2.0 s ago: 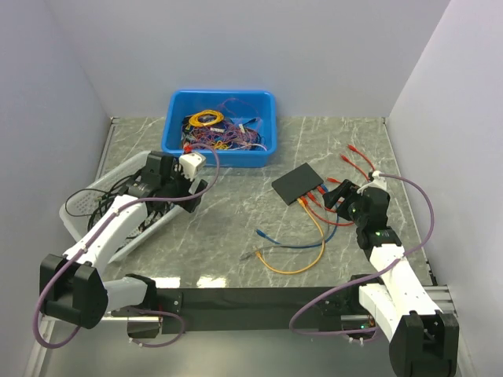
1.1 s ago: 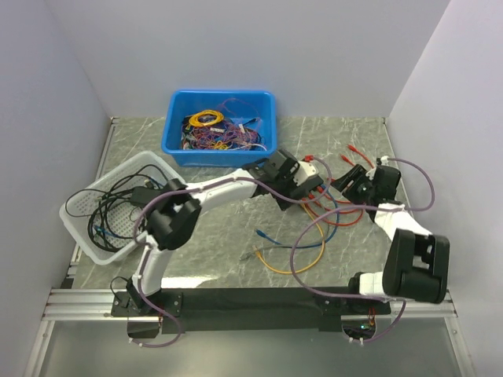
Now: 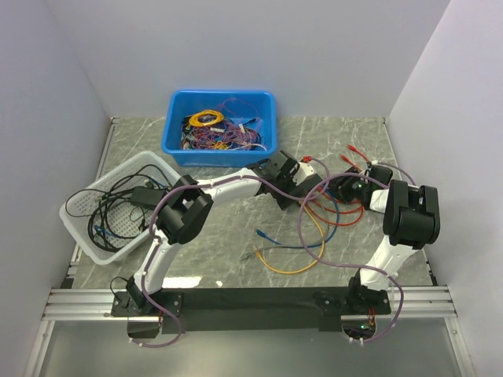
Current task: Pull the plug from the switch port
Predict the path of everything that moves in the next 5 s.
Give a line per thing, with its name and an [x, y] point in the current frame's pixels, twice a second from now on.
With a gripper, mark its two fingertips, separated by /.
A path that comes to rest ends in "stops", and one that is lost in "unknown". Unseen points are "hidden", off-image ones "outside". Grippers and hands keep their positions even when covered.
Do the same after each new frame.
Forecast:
blue ethernet cable: [310, 226] [310, 227] [307, 229] [307, 229] [307, 230] [306, 230] [304, 227] [303, 224] [299, 222] [295, 224] [293, 224]
yellow ethernet cable: [297, 247] [297, 247] [289, 245] [287, 244] [287, 244] [287, 244] [286, 245] [287, 244] [285, 242] [283, 242] [281, 242]
grey ethernet cable: [297, 235] [297, 235] [292, 239] [290, 241] [290, 242] [290, 242] [290, 242] [290, 242] [289, 241] stops
robot's left gripper: [277, 184]/[289, 204] [280, 184]/[291, 204] [295, 201]/[300, 220] [292, 220]/[295, 238] [271, 233]/[271, 254] [276, 237]/[276, 249] [273, 245]/[273, 245] [276, 235]/[276, 235] [277, 229]/[277, 229] [280, 206]/[280, 206] [265, 219]/[267, 236]
robot's right gripper: [324, 183]/[328, 190] [326, 187]/[326, 188] [325, 190]/[326, 191] [326, 192]/[326, 193] [326, 193]/[326, 194] [326, 193]/[326, 193] [326, 191]/[327, 195] [322, 187]/[324, 193] [320, 185]/[321, 192] [317, 184]/[320, 193] [316, 189]/[317, 194]

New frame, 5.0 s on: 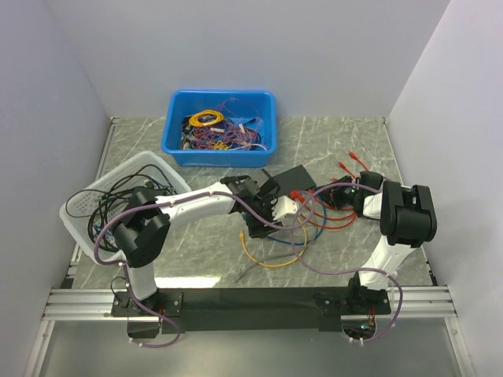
black network switch: [292, 181] [290, 182] [288, 182] [288, 181] [284, 181] [281, 181] [278, 181] [278, 181] [278, 181] [281, 182] [282, 183]
blue ethernet cable: [293, 224] [292, 225] [293, 225] [292, 219] [289, 211] [283, 211] [272, 220] [271, 221] [271, 222] [269, 225] [267, 226]
red ethernet cable: [351, 188] [350, 188] [350, 188] [349, 188] [345, 191] [341, 192] [337, 194] [337, 194] [336, 195] [336, 203] [336, 209]
red ethernet cable: [340, 200] [338, 201] [338, 201] [337, 201] [334, 201] [329, 202] [325, 203] [325, 203] [324, 204] [323, 209] [322, 214]
red ethernet cable: [330, 210] [329, 210] [328, 210] [327, 209] [323, 208] [319, 208] [315, 210] [314, 210] [314, 210] [312, 215] [310, 219]
yellow ethernet cable: [281, 242] [279, 241] [278, 241] [278, 240] [277, 238] [271, 237] [259, 235] [259, 235] [254, 234] [248, 232] [244, 229]
grey ethernet cable: [285, 243] [283, 244] [282, 244] [281, 244] [278, 243] [273, 244] [264, 244] [264, 244] [262, 244] [256, 244] [251, 244]
robot's left gripper: [263, 221]/[265, 237] [266, 228]/[264, 243] [270, 238]/[270, 238] [270, 221]/[270, 221] [274, 202]/[274, 202] [276, 193]/[276, 193] [279, 186]/[279, 186] [274, 181]/[281, 196] [271, 178]/[279, 192] [276, 180]/[283, 193] [282, 180]/[288, 196]
robot's right gripper: [316, 189]/[317, 194] [315, 189]/[316, 194] [315, 189]/[316, 194] [312, 185]/[314, 193] [309, 184]/[312, 194] [302, 187]/[305, 195] [300, 190]/[301, 193] [300, 190]/[301, 192] [300, 192]/[301, 193] [302, 196]/[303, 197] [302, 201]/[302, 202]

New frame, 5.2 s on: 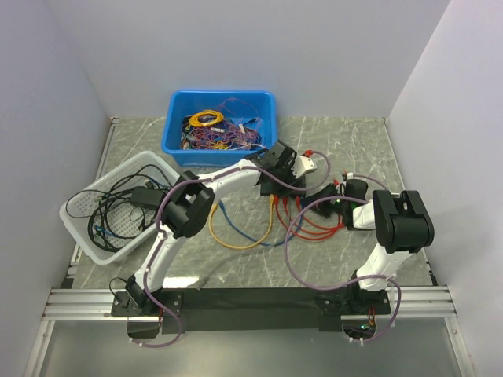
blue ethernet cable: [266, 227] [261, 226] [259, 226] [259, 226] [258, 226] [257, 229] [267, 227] [301, 203] [327, 178] [327, 157] [285, 122]
red ethernet cable: [336, 210] [332, 221] [330, 227] stops
red ethernet cable: [321, 215] [315, 223] [312, 227] [312, 227] [312, 227] [313, 225] stops
red ethernet cable: [310, 220] [302, 227] [297, 230] [297, 231] [297, 231] [298, 229] stops
yellow ethernet cable: [243, 229] [235, 220] [231, 218] [231, 218] [231, 218] [233, 217] [236, 216] stops
grey ethernet cable: [250, 244] [241, 243] [235, 244] [235, 244] [236, 244] [238, 243] [241, 240] stops
robot's left gripper: [283, 180]/[289, 196] [284, 183]/[290, 199] [289, 189]/[291, 205] [287, 188]/[288, 203] [287, 187]/[288, 201] [288, 182]/[291, 196] [289, 182]/[293, 198] [298, 169]/[303, 190] [308, 151]/[311, 179] [324, 164]/[325, 190] [305, 155]/[306, 155]
robot's right gripper: [302, 202]/[302, 203] [298, 207]/[299, 208] [295, 210]/[296, 210] [295, 206]/[296, 211] [296, 205]/[296, 205] [295, 213]/[295, 213] [305, 212]/[305, 212] [337, 163]/[337, 163] [359, 117]/[359, 117] [352, 111]/[352, 111] [343, 115]/[350, 118]

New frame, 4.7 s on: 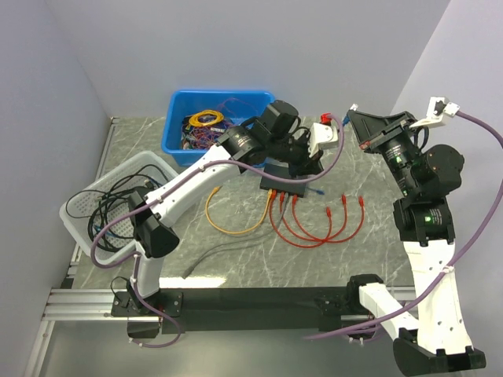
blue ethernet cable: [324, 157] [250, 91] [151, 98] [143, 154] [139, 200] [139, 202] [138, 209] stops
robot's left gripper: [323, 173]/[323, 173] [256, 108]/[257, 109] [158, 112]/[158, 112] [134, 202]/[134, 202] [114, 219]/[137, 227] [111, 201]/[133, 212] [117, 152]/[140, 169] [219, 165]/[232, 186] [273, 212]/[280, 231] [264, 220]/[272, 238] [262, 225]/[268, 239]
robot's right gripper: [351, 111]/[351, 111] [333, 124]/[345, 130] [331, 136]/[344, 140] [325, 145]/[338, 150] [324, 146]/[337, 152] [319, 156]/[332, 161] [304, 186]/[314, 193] [293, 195]/[298, 202] [295, 197]/[299, 204] [293, 194]/[296, 199] [294, 195]/[295, 197]

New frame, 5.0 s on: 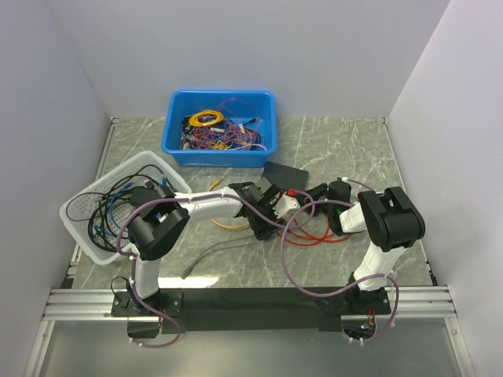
black network switch: [284, 178] [286, 184] [285, 193] stops
red ethernet cable: [329, 223] [328, 228] [330, 233] [331, 237] [334, 230] [334, 191] [339, 179] [344, 167] [329, 156] [240, 123] [144, 189]
red ethernet cable: [314, 221] [313, 226] [314, 231] stops
red ethernet cable: [299, 225] [299, 229] [299, 234] [300, 237] stops
yellow ethernet cable: [237, 210] [238, 212] [237, 220] [238, 225] stops
grey ethernet cable: [240, 238] [238, 239] [239, 245] [239, 248] stops
robot's left gripper: [262, 224]/[268, 239] [264, 226]/[268, 236] [276, 201]/[283, 224] [272, 186]/[281, 208] [273, 186]/[281, 208] [291, 144]/[301, 171] [305, 139]/[307, 172] [329, 150]/[329, 181] [331, 146]/[331, 147] [217, 100]/[217, 101] [110, 172]/[111, 173]
robot's right gripper: [294, 195]/[295, 197] [295, 202]/[296, 203] [294, 208]/[296, 209] [296, 218]/[297, 219] [307, 202]/[308, 203] [359, 120]/[361, 120] [386, 81]/[388, 81] [364, 81]/[365, 81] [356, 91]/[357, 91] [327, 115]/[346, 112] [310, 132]/[329, 132]

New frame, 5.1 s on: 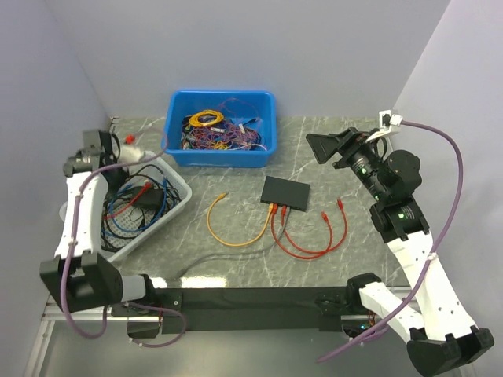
red ethernet cable: [124, 203] [122, 208] [136, 212] [152, 219] [145, 218] [143, 218] [143, 218] [156, 222] stops
robot's left gripper: [109, 194]/[109, 194] [102, 199]/[125, 215] [114, 152]/[137, 171] [219, 149]/[233, 172] [253, 182]/[264, 203] [252, 188]/[263, 207] [252, 187]/[263, 206] [252, 188]/[263, 207] [256, 187]/[267, 207] [273, 187]/[278, 211] [275, 184]/[281, 207]
robot's right gripper: [308, 134]/[328, 135] [296, 159]/[315, 164] [292, 197]/[306, 207] [285, 204]/[294, 214] [286, 208]/[292, 216] [286, 208]/[289, 213] [287, 208]/[289, 211] [289, 205]/[290, 206] [290, 206]/[291, 207] [290, 209]/[291, 210] [287, 217]/[288, 218]

